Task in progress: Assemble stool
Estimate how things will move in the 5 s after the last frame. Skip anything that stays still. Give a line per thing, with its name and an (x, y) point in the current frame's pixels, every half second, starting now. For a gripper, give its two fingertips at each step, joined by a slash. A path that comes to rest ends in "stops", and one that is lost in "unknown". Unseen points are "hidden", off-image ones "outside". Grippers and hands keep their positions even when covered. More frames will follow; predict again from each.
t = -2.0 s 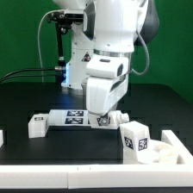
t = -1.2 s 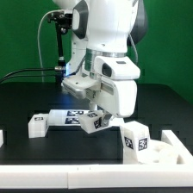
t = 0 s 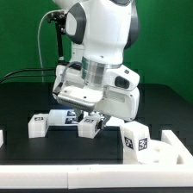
gripper: (97, 128)/(81, 123) (104, 120)/(82, 110) (105, 117)/(95, 106) (95, 116)/(99, 106) (82, 114)/(102, 109) (78, 114)/(105, 112) (81, 115)/(110, 117) (73, 116)/(101, 118) (70, 114)/(96, 116) (78, 121)/(105, 125) (76, 122)/(100, 127)

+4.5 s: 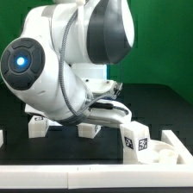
white stool leg with tags: (90, 126) (90, 126) (90, 126) (91, 121) (103, 94) (122, 88) (142, 91) (161, 104) (165, 111) (165, 116) (168, 122)
gripper: (78, 121)/(105, 125) (76, 122)/(100, 127) (80, 123)/(104, 128) (85, 124)/(98, 126) (99, 89)/(113, 89) (108, 87)/(124, 88) (129, 87)/(147, 86) (151, 101)/(170, 100) (156, 106)/(175, 105) (152, 108)/(171, 107) (159, 116)/(177, 115)

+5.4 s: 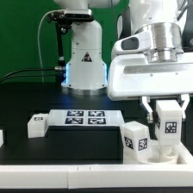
white stool leg with tags: (168, 126) (169, 131) (170, 133) (169, 133) (169, 134) (168, 134) (168, 134) (168, 134) (167, 134) (170, 135) (170, 135)
gripper: (158, 122)/(176, 121) (158, 127)/(177, 126) (160, 129)/(178, 128) (153, 130)/(183, 129) (150, 131)/(186, 130) (149, 124)/(186, 123) (151, 125)/(188, 124) (155, 124)/(183, 126) (162, 123)/(177, 126) (171, 124)/(176, 129) (174, 124)/(170, 129)

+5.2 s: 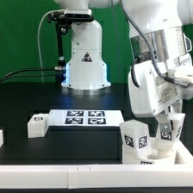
white stool leg with tags: (136, 140) (136, 140) (136, 140) (136, 140) (136, 140) (136, 140) (136, 140) (138, 140) (142, 141) (143, 141) (144, 142)
gripper: (175, 124)/(169, 130) (173, 112)/(178, 122) (165, 113)/(185, 118) (156, 114)/outside (161, 114)/outside (164, 116)/(191, 109) (165, 131)/(186, 122) (169, 130)/(181, 126) (163, 129)/(181, 129) (160, 129)/(179, 131) (162, 128)/(173, 133)

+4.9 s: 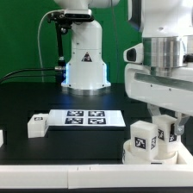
white stool leg with tags: (166, 136) (164, 136) (162, 136) (162, 136) (162, 136) (162, 136) (162, 136) (161, 136) (162, 137) (165, 138) (169, 138)
white stool leg with tags: (144, 141) (143, 143) (141, 144) (141, 144) (141, 144) (141, 144) (141, 144) (141, 144) (139, 144) (136, 142) (134, 141)
gripper: (161, 128)/(174, 133) (162, 127)/(174, 134) (152, 116)/(184, 120) (149, 116)/(186, 117) (151, 113)/(181, 109) (155, 119)/(171, 112) (163, 123)/(162, 116) (164, 133)/(157, 123) (165, 135)/(163, 130) (161, 134)/(168, 131) (161, 134)/(177, 133)

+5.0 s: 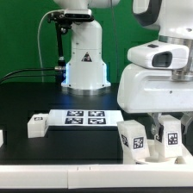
white stool leg with tags: (169, 138) (170, 139) (172, 140) (175, 141) (174, 141) (170, 140) stops
white stool leg with tags: (134, 141) (135, 141) (137, 141) (138, 140) (137, 136) (132, 142) stops
round white stool seat: (150, 156) (150, 156) (151, 156) (150, 155) (148, 154) (145, 156) stops
gripper: (161, 134)/(177, 133) (162, 132)/(181, 135) (166, 132)/(183, 137) (172, 132)/(180, 138) (177, 133)/(179, 139) (164, 122)/(190, 130) (160, 122)/outside (161, 117)/outside (164, 118)/(189, 114) (169, 124)/(176, 115) (170, 138)/(171, 126)

